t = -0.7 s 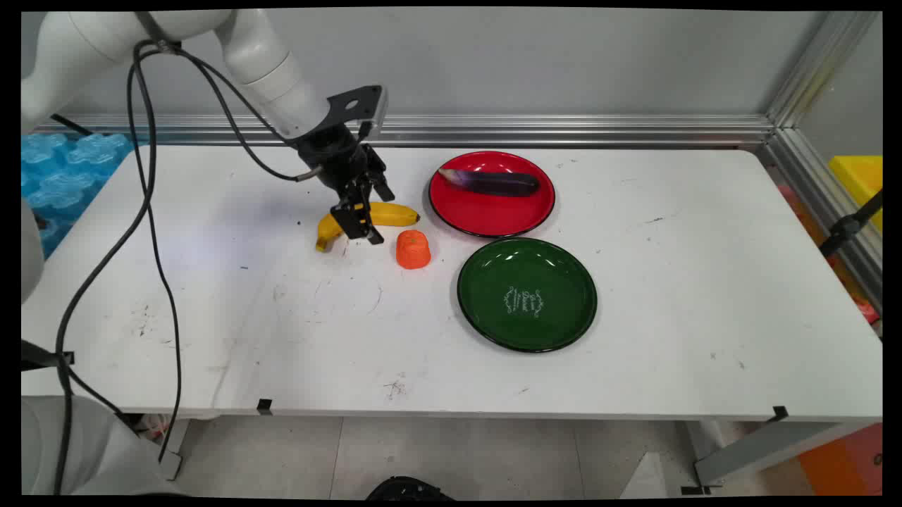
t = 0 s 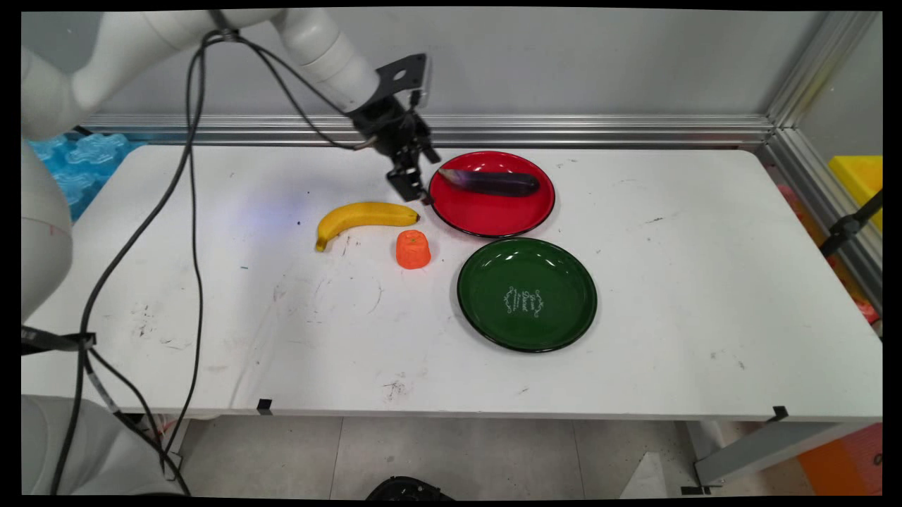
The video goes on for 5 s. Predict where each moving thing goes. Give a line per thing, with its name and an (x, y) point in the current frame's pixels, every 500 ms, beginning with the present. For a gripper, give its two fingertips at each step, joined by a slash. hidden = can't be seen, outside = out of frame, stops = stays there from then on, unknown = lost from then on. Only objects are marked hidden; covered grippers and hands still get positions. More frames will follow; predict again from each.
purple eggplant: (492, 183) (492, 183) (492, 183) (492, 183) (492, 183) (492, 180) (497, 170) (477, 176) (447, 188) (420, 208) (393, 233)
robot gripper: (426, 201)/(437, 161) (454, 195)/(466, 156) (480, 189)/(491, 153) (488, 191)/(498, 156) (492, 193)/(500, 161) (494, 189)/(499, 170) (499, 179)/(503, 163) (479, 185)/(484, 168) (450, 197)/(455, 179) (423, 217)/(429, 198) (397, 243)/(403, 224)

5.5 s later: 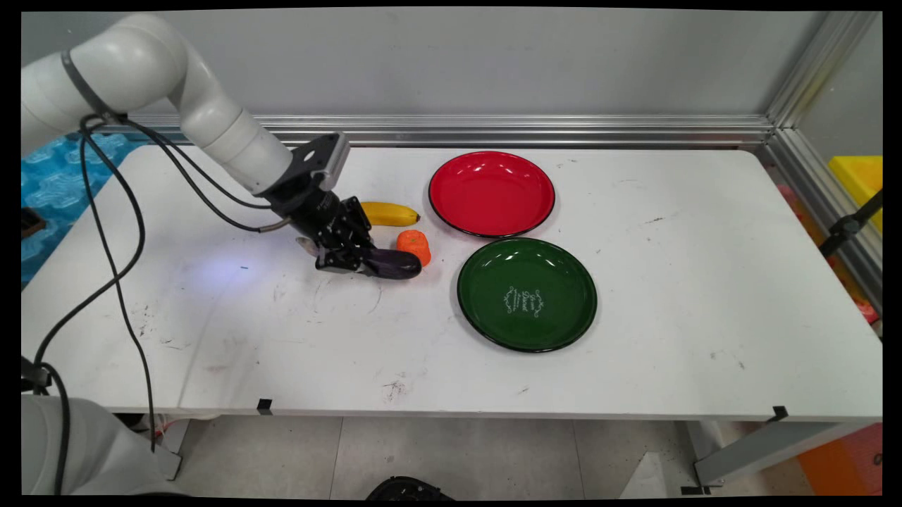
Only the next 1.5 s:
purple eggplant: (365, 259) (376, 269) (388, 275) (390, 279)
robot gripper: (369, 270)/(376, 251) (381, 281)/(387, 261) (392, 286)/(397, 264) (393, 300)/(406, 259)

